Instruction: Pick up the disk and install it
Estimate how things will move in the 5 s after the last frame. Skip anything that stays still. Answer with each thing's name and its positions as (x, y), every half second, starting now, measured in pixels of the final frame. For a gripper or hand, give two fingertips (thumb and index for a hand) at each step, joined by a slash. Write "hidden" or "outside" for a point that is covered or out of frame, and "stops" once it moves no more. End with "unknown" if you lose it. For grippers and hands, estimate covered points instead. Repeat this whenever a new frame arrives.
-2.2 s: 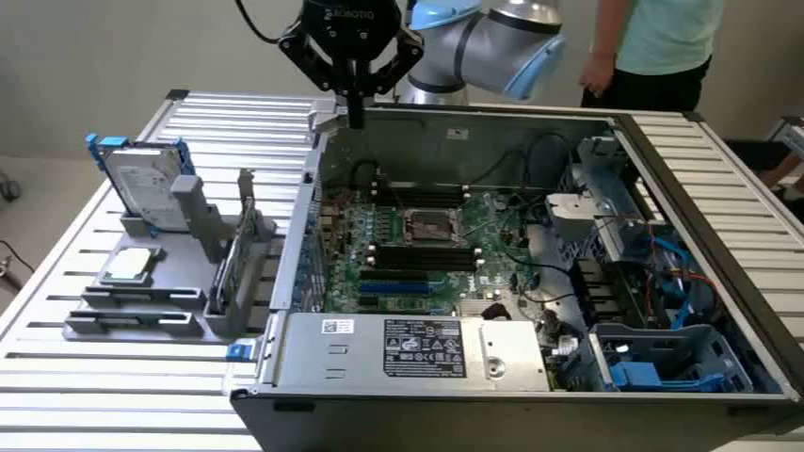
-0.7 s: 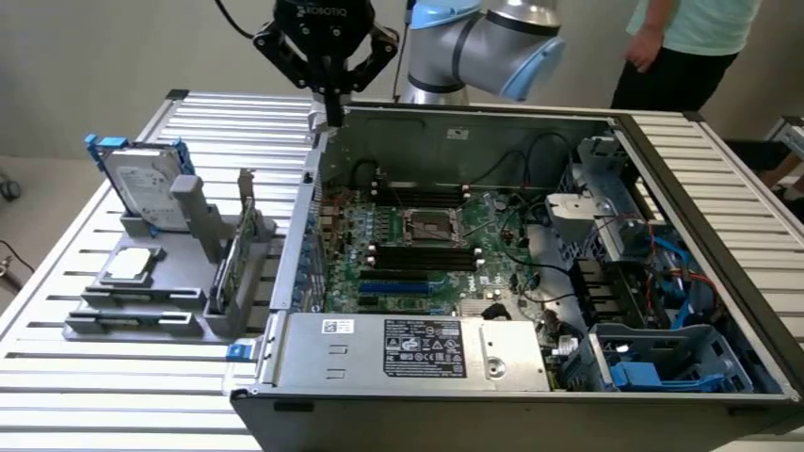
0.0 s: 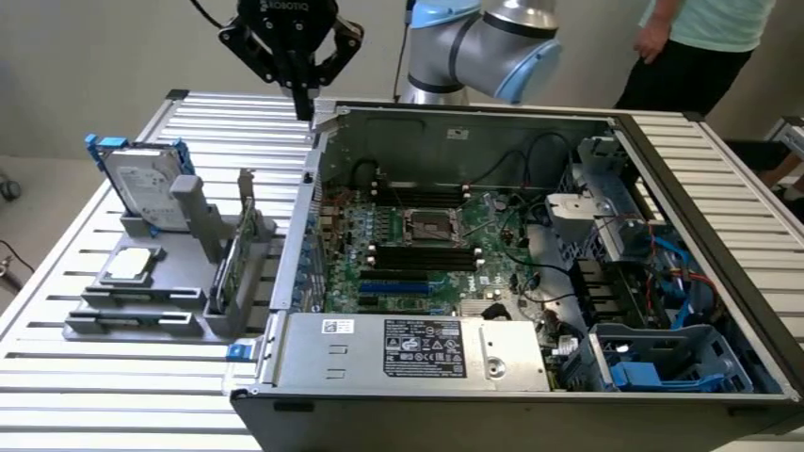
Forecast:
gripper: (312, 123)/(312, 123) (292, 120)/(291, 120) (272, 117)/(271, 117) (253, 116)/(252, 116) (235, 115)/(235, 115) (217, 114)/(217, 114) (200, 114)/(199, 114) (183, 113)/(182, 113) (165, 114)/(164, 114) (146, 115)/(146, 115) (128, 117)/(127, 117)

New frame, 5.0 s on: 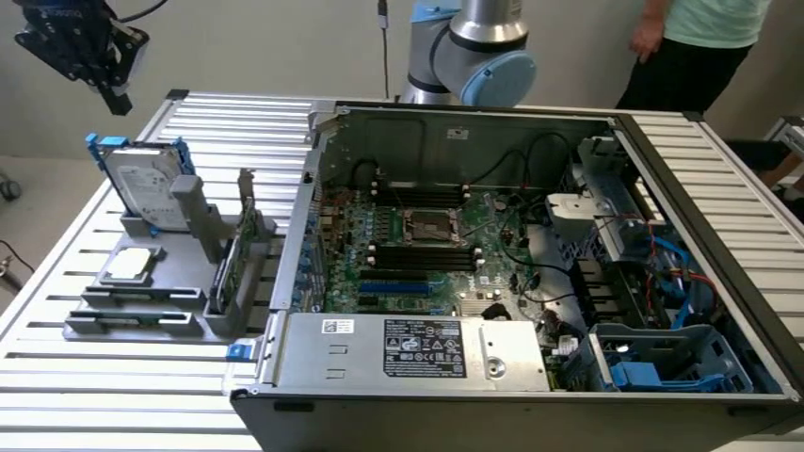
gripper: (128, 117)/(127, 117) (114, 117)/(114, 117) stops

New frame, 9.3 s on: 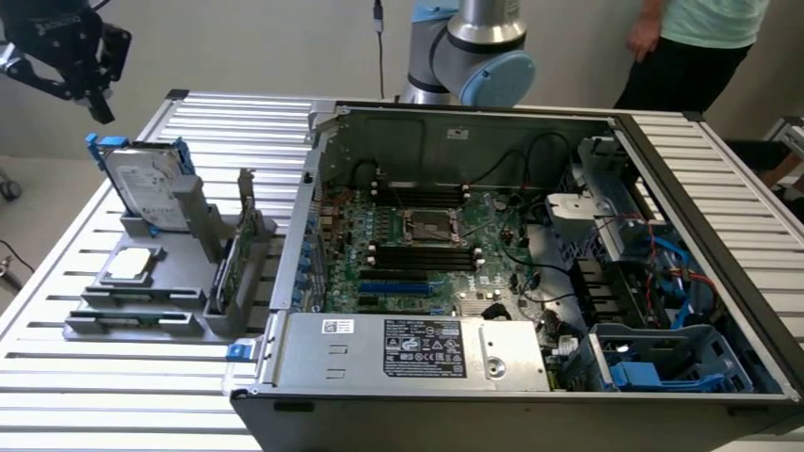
gripper: (109, 125)/(108, 125) (108, 125)/(108, 126) (108, 125)/(108, 126) (108, 126)/(108, 126) (108, 126)/(108, 126) (109, 125)/(108, 125) (109, 124)/(109, 124) (112, 120)/(108, 125) (115, 119)/(105, 133) (117, 118)/(102, 139) (115, 129)/(101, 151)

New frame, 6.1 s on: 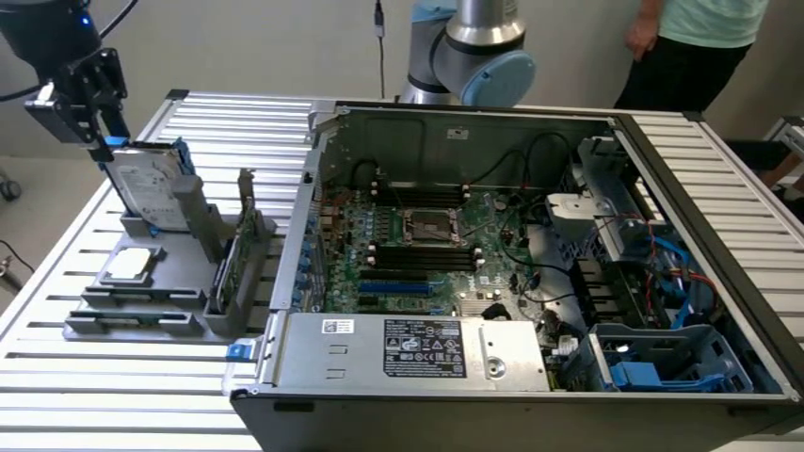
human hand on the left: (648, 51)/(637, 60) (648, 52)/(637, 62) (648, 53)/(638, 63) (648, 54)/(638, 64) (658, 54)/(648, 64) (668, 54)/(657, 64) (675, 54)/(664, 64) (672, 52)/(662, 62) (669, 50)/(659, 60) (665, 50)/(655, 60) (660, 52)/(650, 61)
gripper: (124, 143)/(111, 165) (128, 148)/(115, 170) (132, 151)/(119, 173) (134, 156)/(121, 178) (133, 159)/(121, 181) (134, 161)/(121, 184) stops

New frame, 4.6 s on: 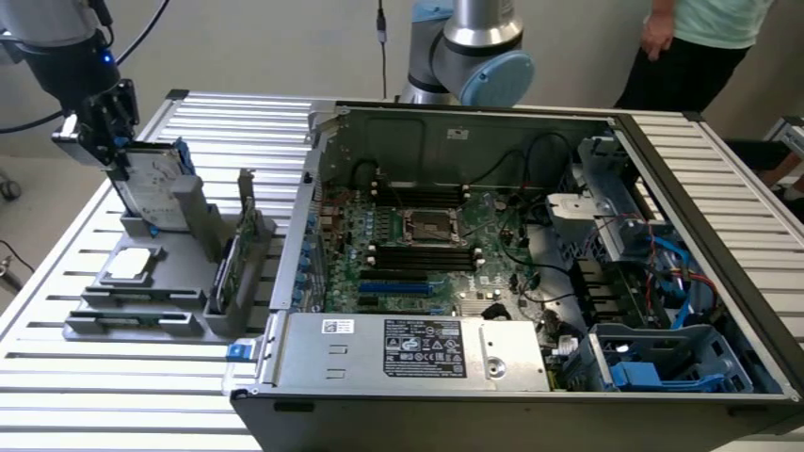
human hand on the left: (665, 50)/(655, 60) (659, 52)/(649, 61) (656, 54)/(646, 64) (655, 58)/(644, 68) (644, 59)/(633, 70) (635, 57)/(624, 68) (635, 55)/(624, 67) (668, 55)/(657, 67) (701, 55)/(691, 67) (734, 55)/(724, 67) (768, 55)/(758, 67)

